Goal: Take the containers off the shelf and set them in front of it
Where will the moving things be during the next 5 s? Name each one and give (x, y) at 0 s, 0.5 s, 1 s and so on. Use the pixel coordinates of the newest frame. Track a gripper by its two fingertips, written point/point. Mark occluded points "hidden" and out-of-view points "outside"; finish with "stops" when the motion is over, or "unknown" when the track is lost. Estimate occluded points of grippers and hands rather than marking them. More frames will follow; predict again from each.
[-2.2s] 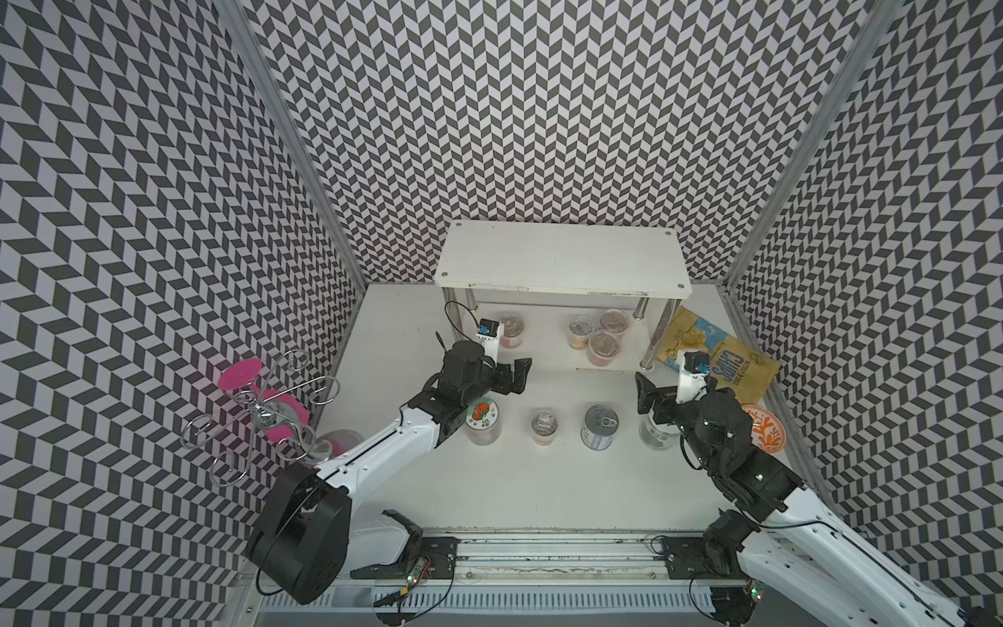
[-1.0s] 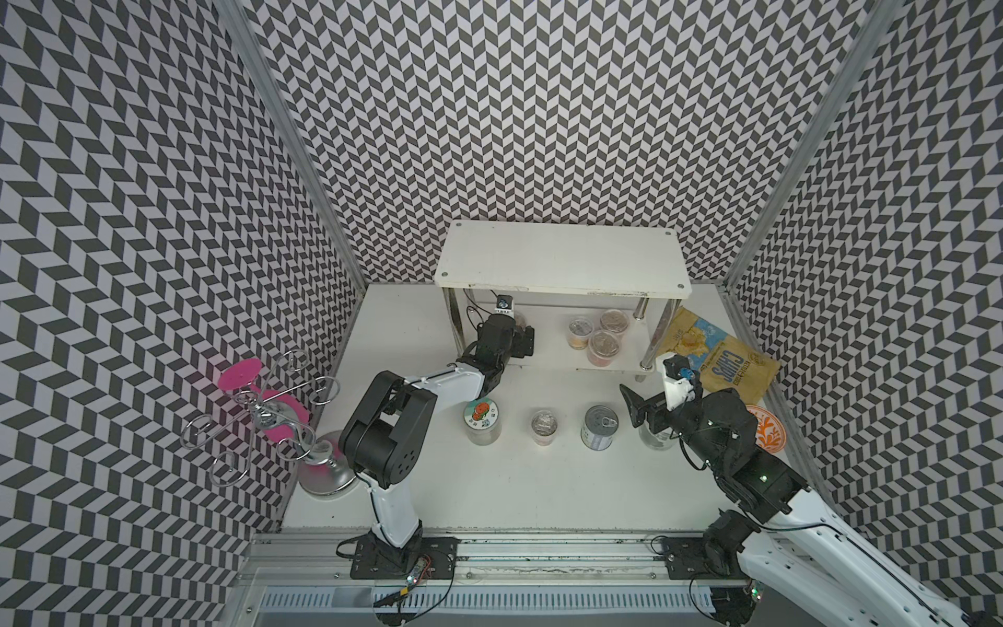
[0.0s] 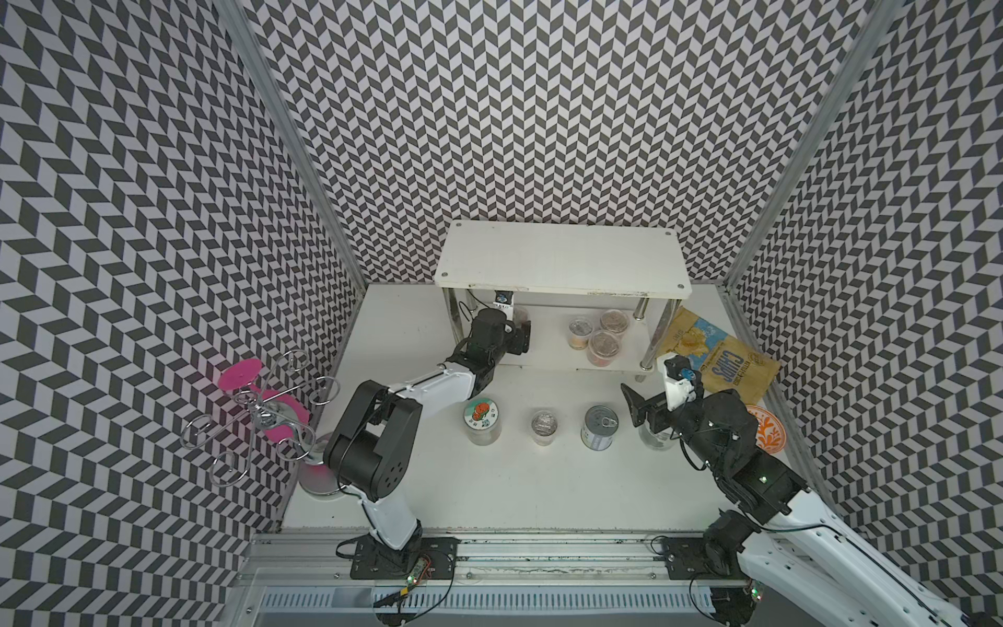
clear tub with brown contents: (514, 326) (531, 369) (535, 438) (495, 466) (484, 469) (479, 470) (478, 470) (478, 470) hidden (478, 470) (478, 470)
robot's left gripper: (502, 317)/(530, 323) (524, 357)/(555, 370) (518, 438)/(550, 452) (477, 466)/(512, 471) (465, 467)/(500, 465) (459, 468)/(495, 465) (458, 471)/(496, 470) (457, 473)/(501, 473) (462, 452)/(508, 452) (501, 381)/(543, 395) (538, 346)/(570, 367)

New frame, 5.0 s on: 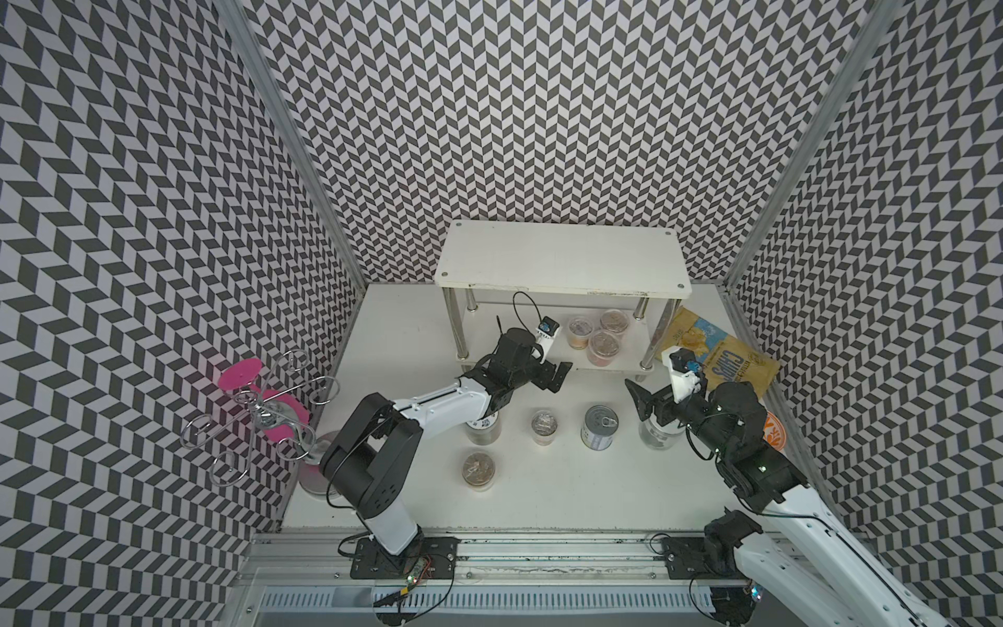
small clear tub with grey contents: (578, 332) (578, 332) (578, 332) (578, 332) (578, 331) (575, 332) (559, 348) (555, 413) (550, 471) (542, 473) (537, 478)
robot's left gripper: (539, 344)/(571, 365) (557, 325)/(584, 348) (563, 318)/(588, 340) (573, 313)/(595, 334) (576, 315)/(593, 332) (572, 321)/(589, 337) (558, 336)/(576, 354) (555, 394)/(575, 416) (538, 457)/(560, 479) (533, 462)/(555, 482) (529, 459)/(554, 482)

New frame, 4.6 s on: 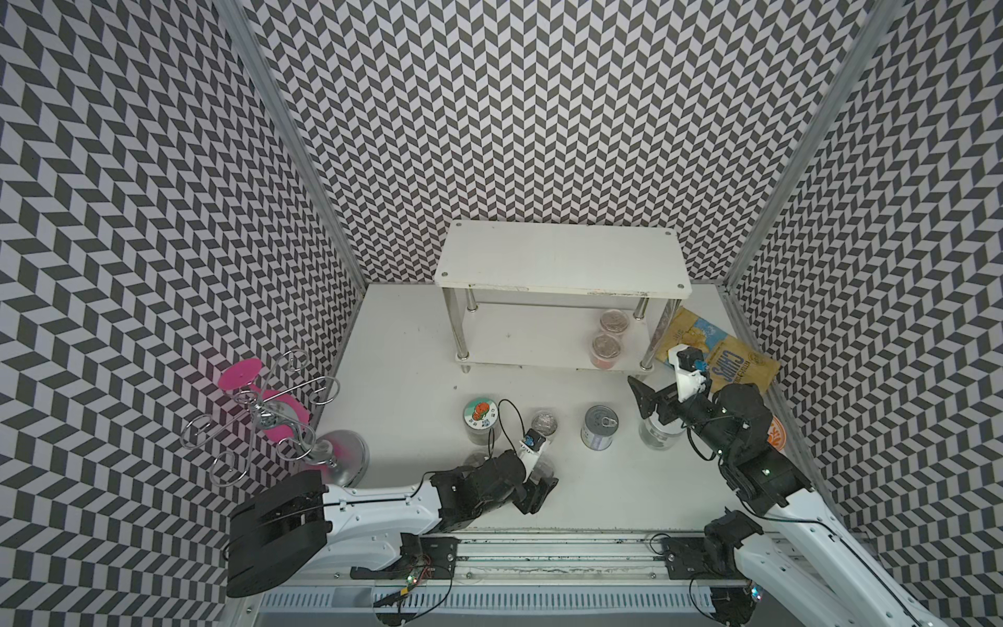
clear tub with reddish contents: (605, 350) (605, 350) (605, 350) (605, 350) (605, 350) (605, 350) (605, 350) (605, 351) (606, 356) (607, 389) (607, 429)
robot's left gripper: (533, 461)/(555, 481) (527, 458)/(555, 483) (530, 460)/(556, 484) (534, 455)/(562, 481) (533, 423)/(565, 448) (525, 403)/(557, 429) (523, 399)/(555, 426) (521, 398)/(553, 424) stops
robot's right gripper: (629, 377)/(667, 358) (629, 377)/(667, 358) (628, 378)/(665, 359) (627, 378)/(665, 359) (611, 375)/(645, 362) (592, 354)/(628, 355) (590, 348)/(627, 349) (590, 344)/(621, 342) (591, 352)/(620, 344) (579, 417)/(604, 399) (580, 476)/(606, 460)

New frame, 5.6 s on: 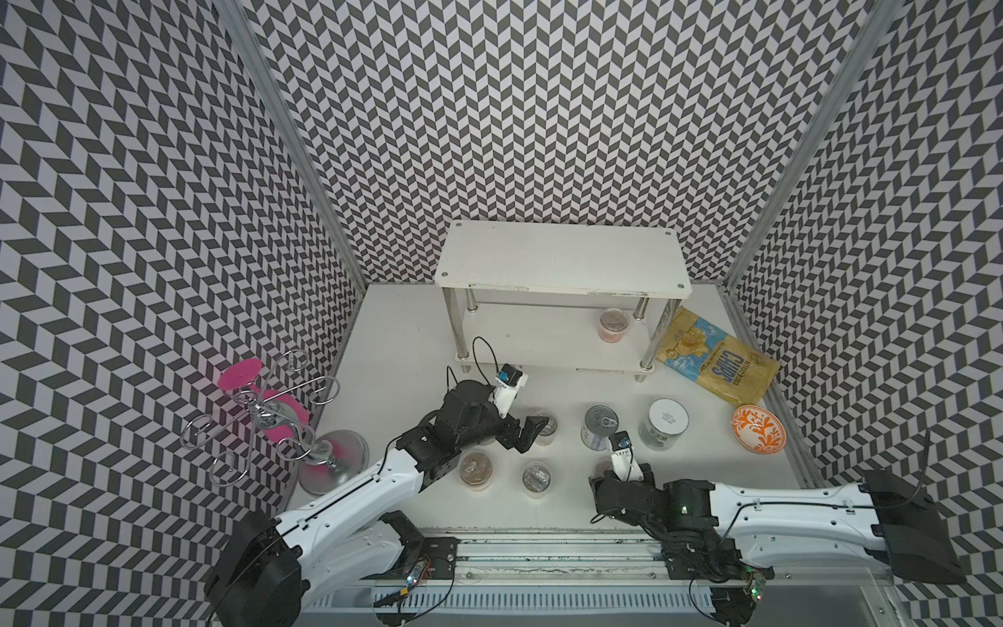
robot's right gripper: (591, 480)/(624, 470) (583, 480)/(618, 467) (582, 484)/(618, 471) (578, 463)/(620, 451) (587, 381)/(629, 376) (591, 331)/(630, 335) (595, 315)/(632, 321) (597, 310)/(632, 314) stops

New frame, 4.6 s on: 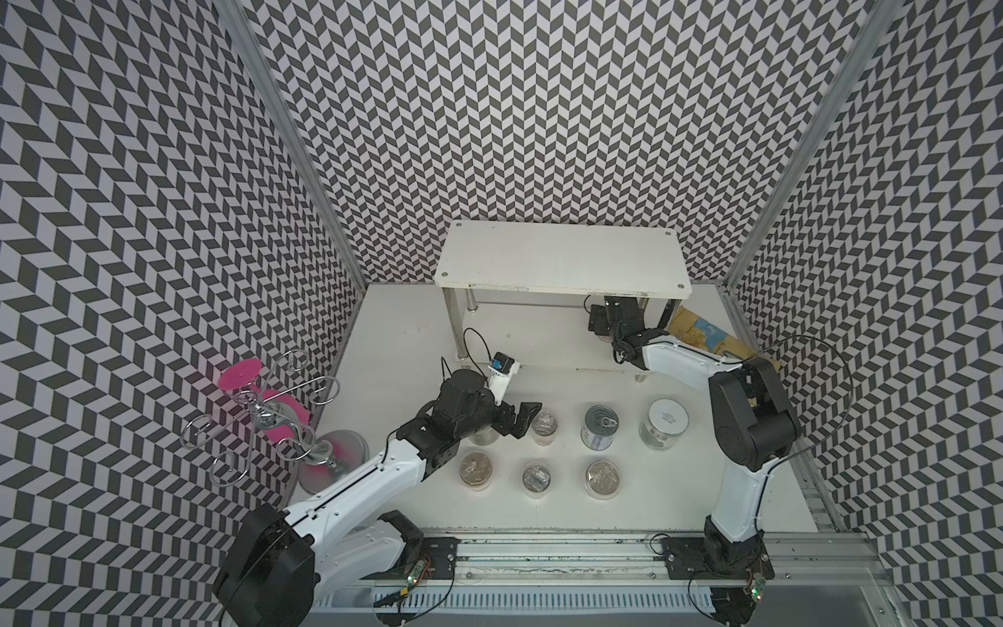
clear tub with reddish contents: hidden hidden hidden hidden hidden (635, 439) (646, 456) (653, 480) (656, 488) stops
robot's right gripper: (596, 309)/(627, 311) (597, 309)/(627, 311) (598, 314)/(626, 315) (591, 325)/(620, 322) (583, 357)/(613, 350) (600, 405)/(631, 399) (633, 432)/(667, 437) (637, 455)/(671, 464) (646, 461)/(681, 474) (646, 460)/(686, 476) (646, 455)/(691, 474)

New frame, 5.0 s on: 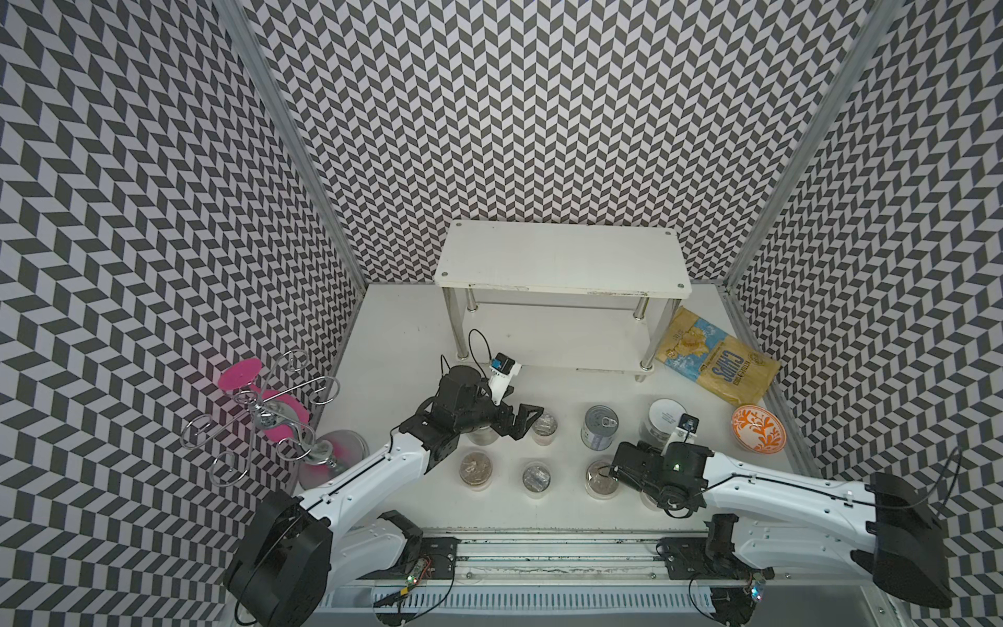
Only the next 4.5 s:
robot's left gripper: (514, 390)/(542, 411) (510, 388)/(539, 408) (505, 389)/(535, 410) (503, 389)/(533, 410) (504, 390)/(533, 411) (504, 391)/(533, 411) (496, 386)/(527, 405) (410, 369)/(448, 364) (388, 359)/(426, 351) (384, 359)/(423, 352)
robot's right gripper: (647, 453)/(692, 473) (627, 438)/(668, 448) (633, 476)/(652, 480) (624, 481)/(635, 482) (626, 488)/(634, 489) (636, 489)/(645, 490) (636, 442)/(659, 448) (679, 362)/(722, 377) (700, 366)/(739, 383) (688, 357)/(727, 366)

